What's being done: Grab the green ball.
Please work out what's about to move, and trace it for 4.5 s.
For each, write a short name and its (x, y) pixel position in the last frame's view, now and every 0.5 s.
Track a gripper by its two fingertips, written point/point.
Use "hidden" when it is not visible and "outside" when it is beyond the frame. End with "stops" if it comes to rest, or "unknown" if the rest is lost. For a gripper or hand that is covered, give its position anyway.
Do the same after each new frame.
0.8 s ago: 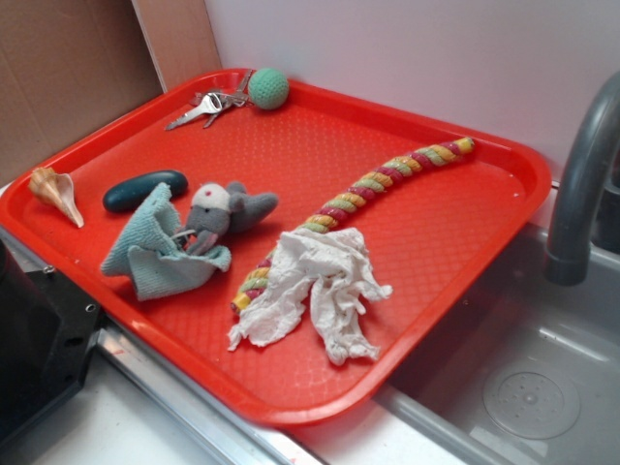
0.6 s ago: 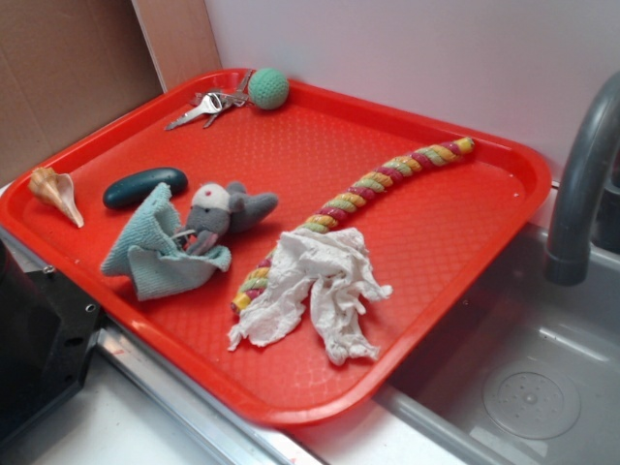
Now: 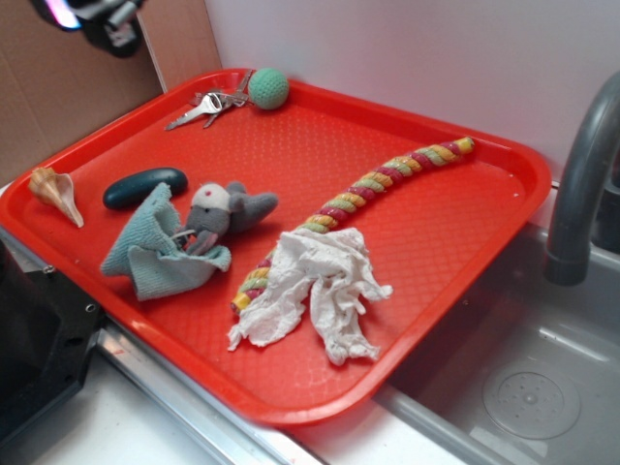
green crocheted ball: (268, 88) (268, 88) (268, 88) (268, 88) (268, 88) (264, 92) hidden hidden hidden (107, 1)
robot's right gripper: (95, 18)/(137, 33) (128, 35)/(169, 52) (161, 55)/(206, 70) (215, 57)/(258, 73) (249, 56)/(288, 71) (255, 82)/(290, 101) (247, 75)/(271, 85) (150, 2)/(171, 1) outside outside

